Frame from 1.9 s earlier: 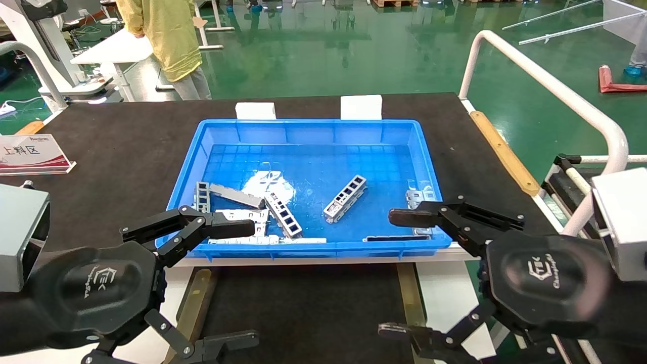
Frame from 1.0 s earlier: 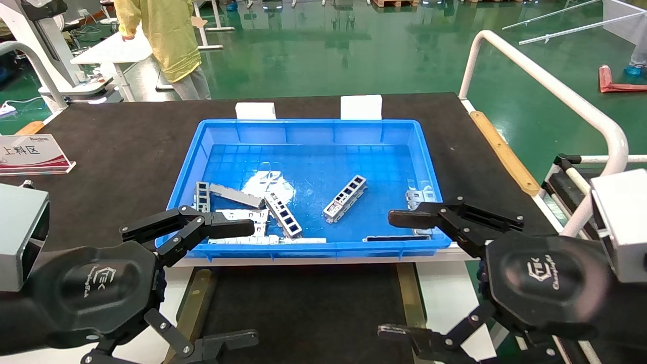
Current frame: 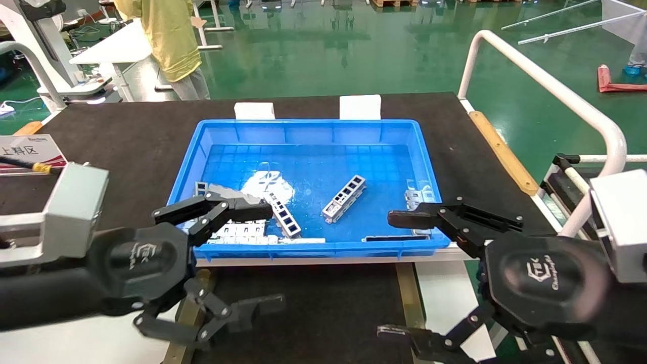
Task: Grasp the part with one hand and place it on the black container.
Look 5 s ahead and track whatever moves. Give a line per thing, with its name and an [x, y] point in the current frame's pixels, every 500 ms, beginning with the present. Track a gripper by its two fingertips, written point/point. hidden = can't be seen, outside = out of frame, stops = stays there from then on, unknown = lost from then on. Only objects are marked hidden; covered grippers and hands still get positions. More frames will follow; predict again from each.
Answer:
gray slotted metal part: [345, 198] [345, 198] [345, 198] [345, 198] [345, 198] [345, 198] [345, 198] [347, 191] [349, 183] [353, 171] [359, 181]
robot's left gripper: [271, 289]/[261, 218] [303, 248]/[287, 192] [351, 203]/[330, 163] [365, 192]/[341, 162] [359, 200]/[334, 174] [353, 207]/[327, 183] [352, 206]/[327, 186] [350, 208]/[332, 194] [346, 199]/[339, 193] [349, 177]/[343, 173] [351, 188]/[346, 182]
robot's right gripper: [388, 333]/[388, 218] [388, 333]/[389, 218] [388, 333]/[388, 218] [388, 333]/[388, 218] [388, 333]/[388, 218] [388, 333]/[388, 218] [384, 326]/[384, 222] [372, 302]/[374, 237] [366, 279]/[367, 256] [366, 270]/[366, 264] [366, 270]/[366, 264]

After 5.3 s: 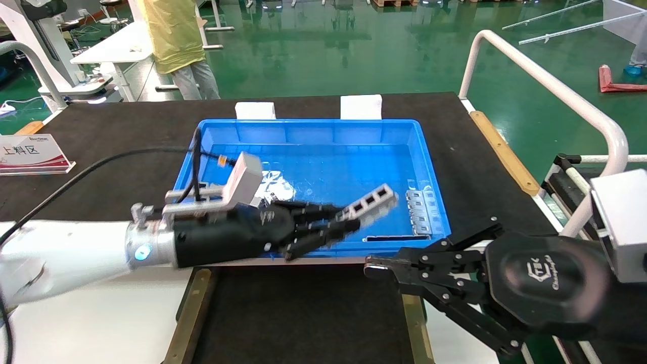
gray slotted metal part: [363, 211] [341, 311] [320, 328] [320, 312] [319, 296] [314, 293] [314, 298] [319, 302] stops
robot's left gripper: [348, 226]/[344, 218] [325, 314]/[321, 306] [312, 340]/[307, 335] [318, 326]/[312, 323] [319, 298]/[313, 298] [314, 297]/[307, 297] [314, 300]/[308, 301] [317, 303]/[307, 304] [327, 306]/[306, 303] [324, 332]/[298, 316] [297, 352]/[272, 325]
robot's right gripper: [366, 270]/[366, 264] [366, 270]/[366, 264] [366, 270]/[366, 264] [366, 270]/[366, 264] [366, 270]/[366, 264] [366, 270]/[366, 264] [366, 270]/[366, 264] [366, 277]/[367, 258] [371, 299]/[372, 240] [382, 324]/[383, 223] [388, 333]/[388, 218]

